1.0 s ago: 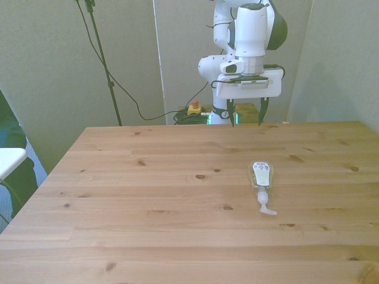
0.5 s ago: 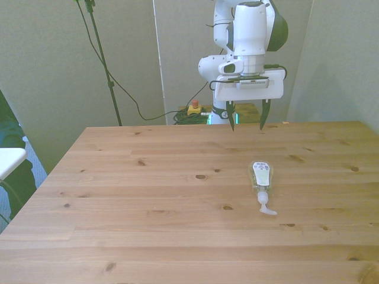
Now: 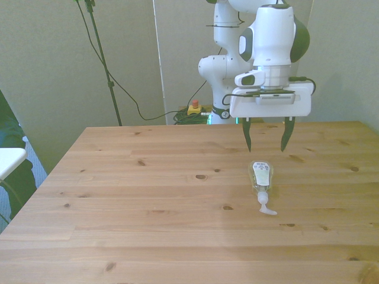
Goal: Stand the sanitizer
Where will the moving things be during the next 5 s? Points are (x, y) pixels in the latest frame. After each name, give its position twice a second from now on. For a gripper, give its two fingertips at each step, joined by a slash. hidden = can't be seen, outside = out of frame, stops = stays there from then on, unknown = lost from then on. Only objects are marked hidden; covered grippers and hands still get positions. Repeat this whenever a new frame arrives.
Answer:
clear sanitizer pump bottle: (262, 183) (262, 183) (262, 183) (262, 183) (259, 183) (255, 179) (253, 172) (229, 171) (220, 189) (216, 203) (214, 231)
robot gripper: (250, 152)/(282, 151) (250, 179)/(283, 181) (248, 201)/(283, 204) (244, 201)/(273, 204) (245, 200)/(262, 203) (244, 194)/(256, 196) (241, 179)/(254, 181) (212, 169)/(225, 174) (199, 182)/(213, 190) (194, 193)/(208, 203) (195, 214)/(208, 226)

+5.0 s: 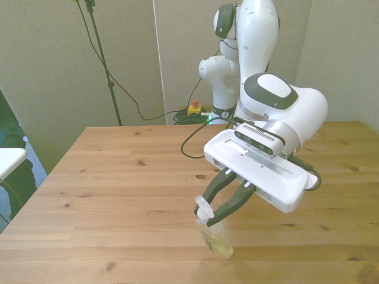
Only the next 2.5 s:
clear sanitizer pump bottle: (214, 231) (216, 243) (219, 240) (219, 231) stops
robot gripper: (195, 214)/(208, 226) (199, 225)/(212, 238) (202, 224)/(214, 237) (202, 217)/(224, 238) (209, 195)/(236, 211) (216, 173)/(248, 184)

